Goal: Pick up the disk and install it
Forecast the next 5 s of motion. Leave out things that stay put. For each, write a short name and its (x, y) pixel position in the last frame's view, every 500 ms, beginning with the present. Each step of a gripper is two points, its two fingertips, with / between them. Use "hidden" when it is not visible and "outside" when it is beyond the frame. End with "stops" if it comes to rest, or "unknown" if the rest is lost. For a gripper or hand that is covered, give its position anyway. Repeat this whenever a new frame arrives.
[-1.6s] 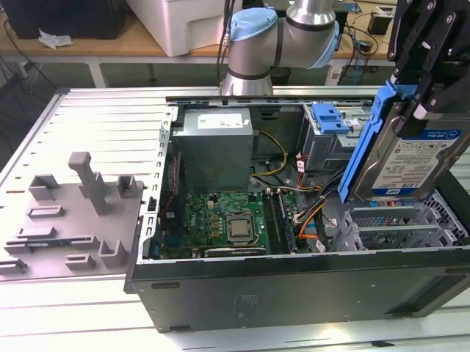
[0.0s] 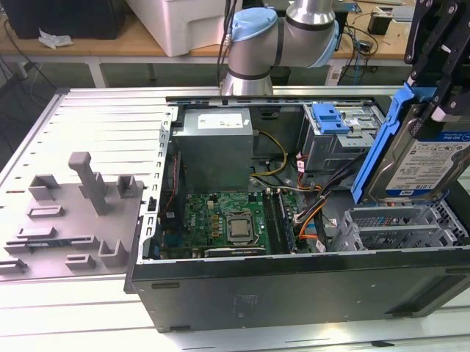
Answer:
hard disk in blue caddy: (427, 148) (427, 148) (427, 149) (427, 149) (427, 150) (427, 151) (427, 152) (427, 152) (427, 154) (428, 156) (428, 158)
gripper: (409, 119)/(421, 137) (409, 119)/(421, 137) (410, 120)/(422, 137) (410, 120)/(422, 138) (409, 121)/(422, 138) (409, 122)/(421, 139) (409, 123)/(421, 140) (408, 124)/(421, 142) (409, 126)/(422, 143) (410, 128)/(423, 146) (410, 130)/(423, 147)

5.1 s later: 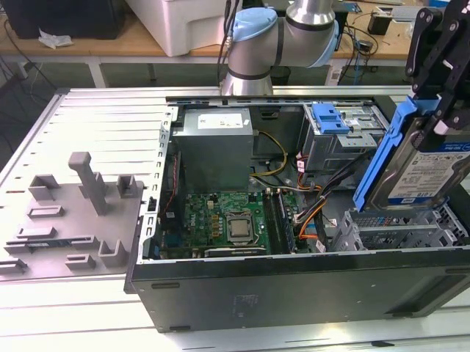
hard disk in blue caddy: (428, 158) (428, 159) (427, 160) (426, 162) (426, 163) (425, 164) (425, 165) (424, 166) stops
gripper: (410, 130)/(423, 148) (410, 131)/(422, 149) (409, 132)/(421, 150) (408, 134)/(420, 152) (408, 135)/(420, 153) (407, 136)/(420, 153) (407, 136)/(419, 154) (406, 138)/(418, 156) stops

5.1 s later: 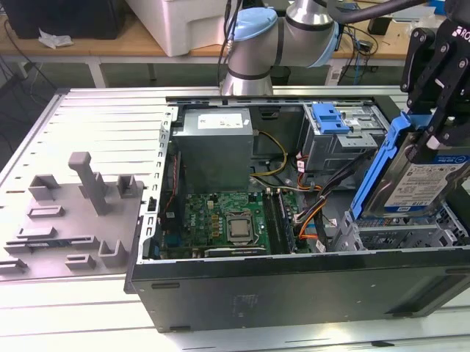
hard disk in blue caddy: (424, 169) (423, 169) (423, 170) (422, 171) (422, 171) (421, 172) (420, 174) (420, 176) (419, 177) stops
gripper: (405, 142)/(417, 159) (405, 143)/(417, 160) (405, 143)/(417, 161) (405, 144)/(416, 162) (404, 145)/(416, 163) (404, 146)/(416, 164) (403, 148)/(415, 165) (402, 149)/(414, 167) (401, 151)/(413, 169) stops

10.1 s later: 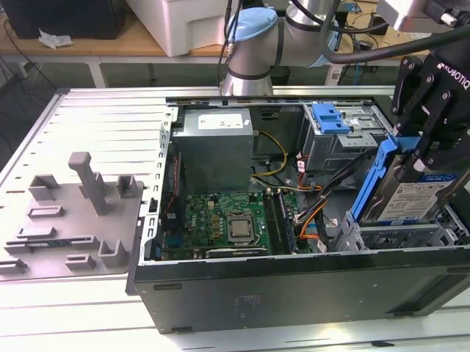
hard disk in blue caddy: (413, 186) (412, 188) (410, 191) (409, 193) (407, 196) (406, 197) stops
gripper: (395, 161)/(406, 179) (394, 164)/(404, 181) (392, 166)/(402, 184) (391, 169)/(401, 187) (391, 171)/(400, 189) (390, 173)/(400, 191) (389, 176)/(398, 193) (388, 178)/(397, 196) (386, 180)/(395, 198) (385, 182)/(394, 200) (388, 177)/(397, 195)

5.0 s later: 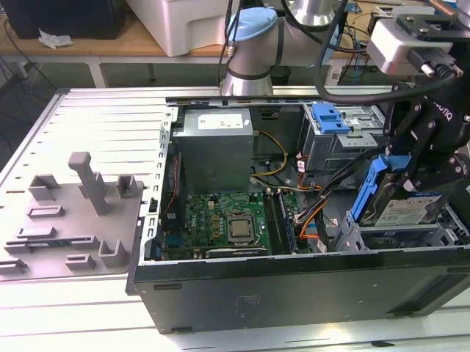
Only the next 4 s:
hard disk in blue caddy: (405, 200) (404, 201) (404, 202) (403, 202) (391, 221) (378, 239) stops

